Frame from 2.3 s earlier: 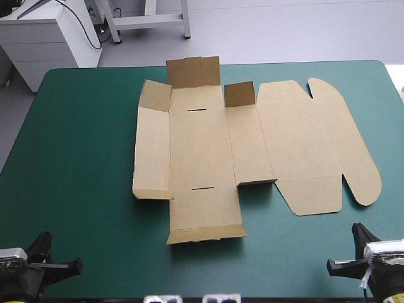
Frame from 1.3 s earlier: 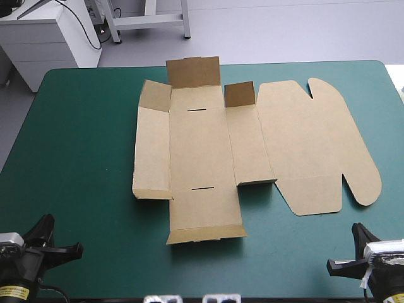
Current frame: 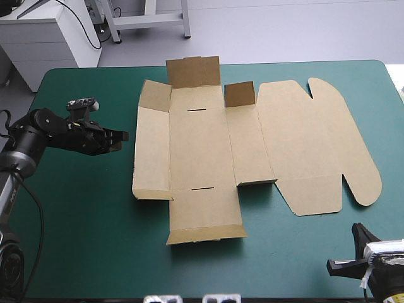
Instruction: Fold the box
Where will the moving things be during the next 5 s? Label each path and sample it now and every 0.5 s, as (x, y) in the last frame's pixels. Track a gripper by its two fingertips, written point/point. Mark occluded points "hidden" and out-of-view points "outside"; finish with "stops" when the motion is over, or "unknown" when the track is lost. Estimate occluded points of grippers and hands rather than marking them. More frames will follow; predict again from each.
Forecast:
brown cardboard box: (249, 148) (249, 148) (249, 148) (249, 148) (250, 148) (250, 147) (231, 134) (211, 152) (206, 169) (218, 175) (227, 180)
left gripper: (120, 145)/(121, 148) (117, 151)/(124, 147) (114, 156)/(126, 147) (131, 163)/(143, 154) (146, 165)/(154, 161) (154, 159)/(158, 157) (140, 132)/(143, 131) (126, 115)/(129, 116) (145, 104)/(147, 107) (174, 101)/(175, 105) (188, 100)/(189, 105)

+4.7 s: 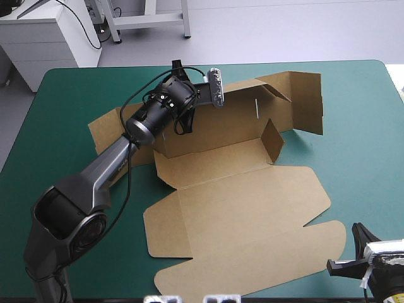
left gripper: (183, 101)/(184, 105) (191, 100)/(192, 104) (199, 99)/(199, 104) (192, 109)/(192, 114) (187, 118)/(187, 123) (185, 117)/(185, 122) (184, 115)/(184, 120) (185, 112)/(185, 117) stops
right gripper: (355, 224)/(360, 223) (355, 224)/(360, 223) (355, 224)/(360, 223) (355, 224)/(360, 223) (355, 224)/(360, 223) (354, 224)/(359, 223) (349, 214)/(354, 213) (333, 171)/(336, 167) (318, 130)/(320, 126) (305, 114)/(307, 111) (292, 99)/(295, 96)

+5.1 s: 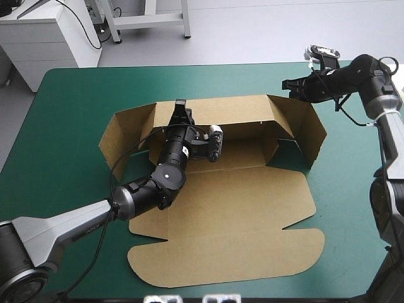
left gripper: (183, 110)/(183, 115) (183, 109)/(183, 114) (184, 102)/(184, 107) (186, 104)/(186, 109) stops
right gripper: (290, 96)/(292, 93) (293, 111)/(296, 108) (301, 114)/(303, 111) (287, 131)/(289, 127) (279, 142)/(280, 138) (277, 145)/(279, 141) (276, 148)/(278, 145) (268, 151)/(272, 148) (257, 154)/(262, 151) (254, 142)/(278, 135) (267, 138)/(275, 135)

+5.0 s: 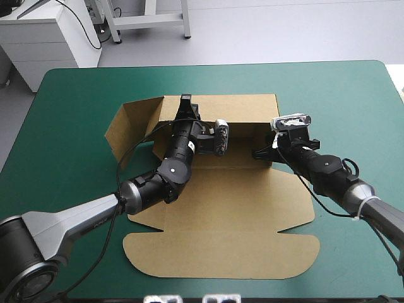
brown cardboard box: (213, 178) (215, 180) (219, 181) (223, 182) (223, 182) (223, 182) (223, 182) (223, 182) (220, 180) (216, 179) (224, 180)
left gripper: (187, 105)/(187, 110) (190, 105)/(190, 110) (193, 106)/(193, 117) (197, 107)/(195, 129) (197, 135)/(196, 154) (170, 142)/(174, 160) (116, 130)/(125, 146) (77, 135)/(79, 145) (63, 138)/(66, 144) (65, 136)/(68, 143) (66, 136)/(68, 142)
right gripper: (266, 138)/(275, 135) (268, 138)/(275, 135) (269, 137)/(275, 135) (271, 136)/(277, 134) (271, 136)/(277, 134) (271, 136)/(277, 134) (271, 136)/(277, 134) (271, 136)/(277, 133) (269, 133)/(275, 131) (266, 127)/(272, 125) (274, 123)/(280, 121)

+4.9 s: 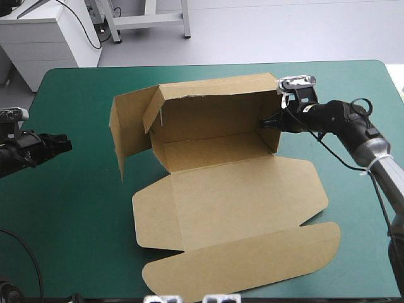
brown cardboard box: (223, 179) (224, 188) (225, 178) (231, 186) (231, 186) (231, 185) (228, 180) (230, 167) (227, 163) (224, 159) (223, 156)
left gripper: (66, 136)/(68, 143) (67, 134)/(70, 140) (69, 132)/(72, 139) (71, 132)/(73, 139) (71, 132)/(73, 139) (69, 131)/(72, 138) (65, 129)/(69, 136) (61, 123)/(67, 130) (78, 122)/(83, 127) (95, 121)/(98, 124) (113, 119)/(116, 121)
right gripper: (273, 122)/(279, 120) (277, 133)/(283, 131) (270, 120)/(277, 119) (262, 116)/(277, 115) (257, 109)/(282, 111) (259, 134)/(281, 133) (267, 131)/(274, 129) (274, 115)/(281, 113) (272, 111)/(278, 109) (270, 107)/(276, 105) (269, 103)/(275, 101)

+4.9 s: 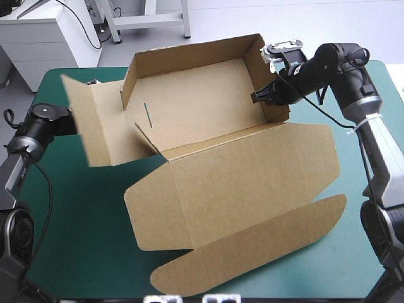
brown cardboard box: (221, 156) (234, 155) (245, 154) (246, 154) (247, 155) (249, 153) (246, 152) (239, 151) (230, 148) (230, 149) (223, 178)
left gripper: (109, 120)/(111, 122) (134, 113)/(137, 115) (158, 107)/(159, 106) (162, 106)/(163, 99) (164, 108)/(171, 98) (172, 114)/(182, 109) (171, 116)/(185, 112) (164, 116)/(182, 114) (152, 114)/(163, 114) (149, 115)/(157, 115) (154, 126)/(161, 126)
right gripper: (268, 104)/(275, 102) (273, 102)/(279, 100) (277, 101)/(284, 99) (279, 101)/(285, 100) (280, 103)/(286, 101) (280, 101)/(287, 99) (278, 100)/(284, 98) (271, 100)/(277, 98) (264, 99)/(270, 97) (263, 100)/(269, 98) (266, 125)/(272, 124)

